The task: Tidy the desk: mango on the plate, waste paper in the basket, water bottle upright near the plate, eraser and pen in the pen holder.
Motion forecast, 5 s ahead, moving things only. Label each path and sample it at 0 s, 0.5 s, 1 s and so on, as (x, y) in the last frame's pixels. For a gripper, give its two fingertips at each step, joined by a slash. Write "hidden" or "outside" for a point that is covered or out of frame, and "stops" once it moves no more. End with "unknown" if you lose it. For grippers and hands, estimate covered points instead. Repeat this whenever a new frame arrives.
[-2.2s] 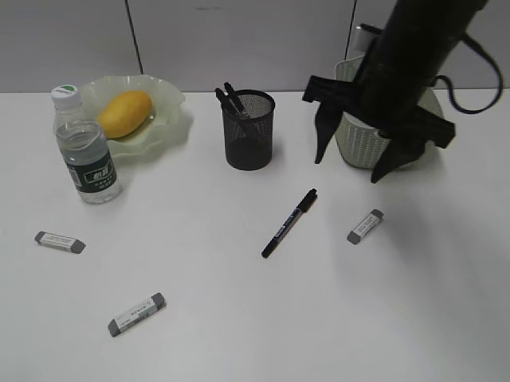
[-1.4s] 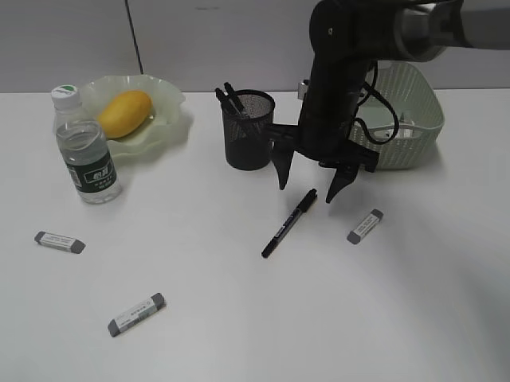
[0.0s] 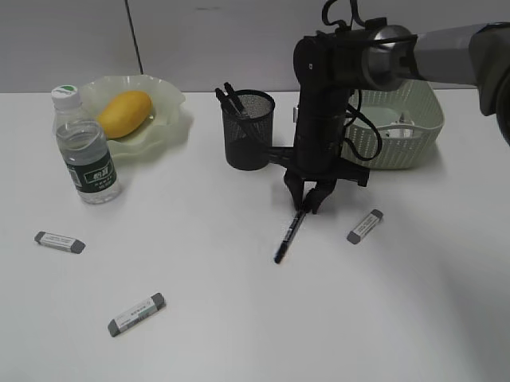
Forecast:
black marker pen: (293, 228) (303, 230) (279, 237) (260, 215) (235, 121) (247, 57) (260, 55) (255, 79) (253, 106) (253, 118) (253, 119)
robot's right gripper: (300, 205)/(314, 208) (301, 206)/(311, 207) (271, 208)/(282, 207) (241, 184)/(251, 181) (230, 113)/(241, 110) outside (259, 24)/(269, 23) (251, 47)/(260, 45) (249, 64)/(260, 59) (235, 78)/(262, 67) (247, 80)/(278, 73)

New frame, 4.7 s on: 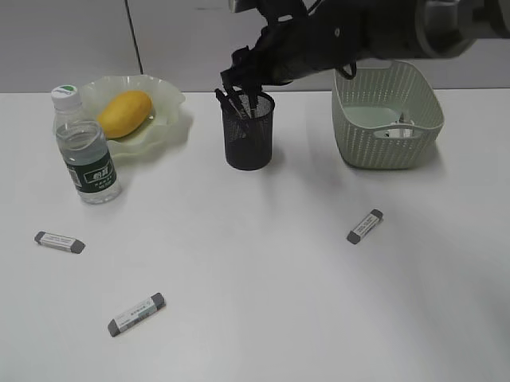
robot's right gripper: (238, 78)/(266, 68) (265, 62)/(298, 57) (398, 60)/(433, 59) (470, 61)/outside outside outside stops

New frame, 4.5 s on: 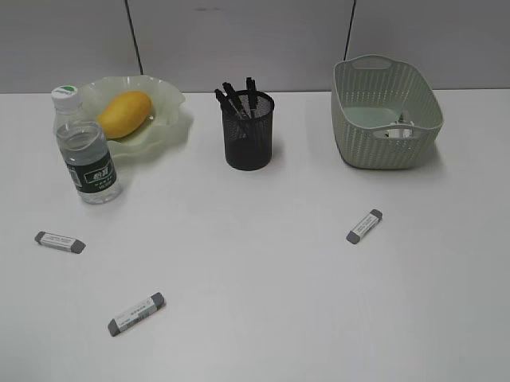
grey and white eraser: (60, 243) (60, 243) (60, 243) (60, 243) (60, 243) (60, 243) (60, 243) (60, 243) (61, 243) (59, 237) (58, 231)
robot's left gripper: outside outside outside outside (46, 189)/(38, 221) (63, 209)/(55, 238) (55, 234)/(43, 264) (61, 223)/(46, 258) (62, 240)/(55, 254) (61, 234)/(59, 243) (47, 226)/(49, 235)

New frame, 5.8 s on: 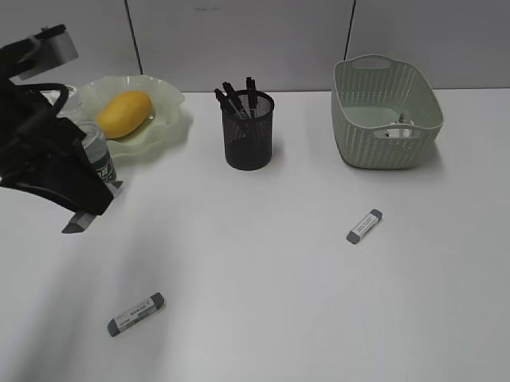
grey and white eraser: (92, 207) (108, 152) (181, 52) (223, 65) (242, 88) hidden (255, 144) stops
robot's left gripper: (90, 203)/(100, 203) (109, 147)/(120, 148) (185, 32)/(196, 31) (232, 43)/(242, 43) (244, 69)/(253, 69) (246, 85)/(256, 85) (239, 90)/(267, 90) (235, 30)/(267, 33) (115, 0)/(152, 1) outside/(19, 4) outside

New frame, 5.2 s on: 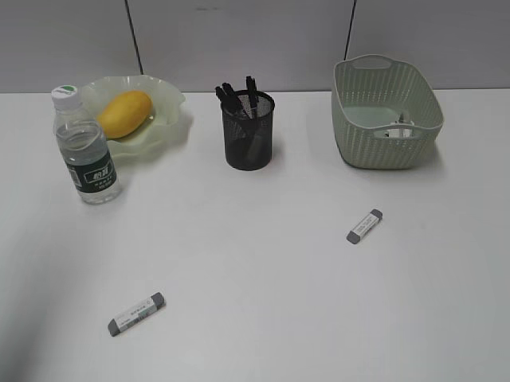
robot's right gripper: outside outside outside outside outside outside outside outside outside (398, 166)/(442, 182) (350, 196)/(387, 208)

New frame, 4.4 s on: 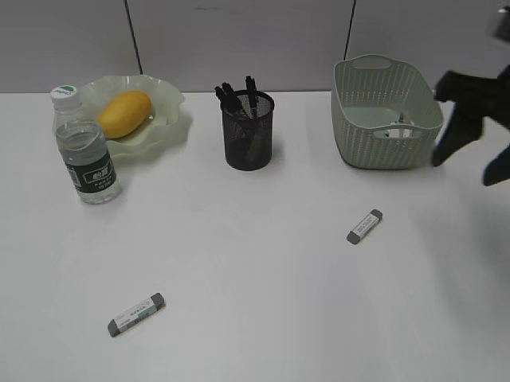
grey and white eraser: (365, 226) (365, 226) (365, 226) (365, 226) (365, 226) (364, 225) (362, 223) (360, 222) (351, 223) (328, 102) (285, 22)
robot's right gripper: (436, 158)/(483, 176) (348, 193)/(385, 205) (353, 219)/(389, 230) (353, 223)/(388, 234) (354, 224)/(386, 233) (352, 225)/(383, 234) (346, 217)/(374, 226) (351, 223)/(369, 229) (345, 220)/(358, 222) (318, 100)/(330, 101) (278, 22)/(290, 24)

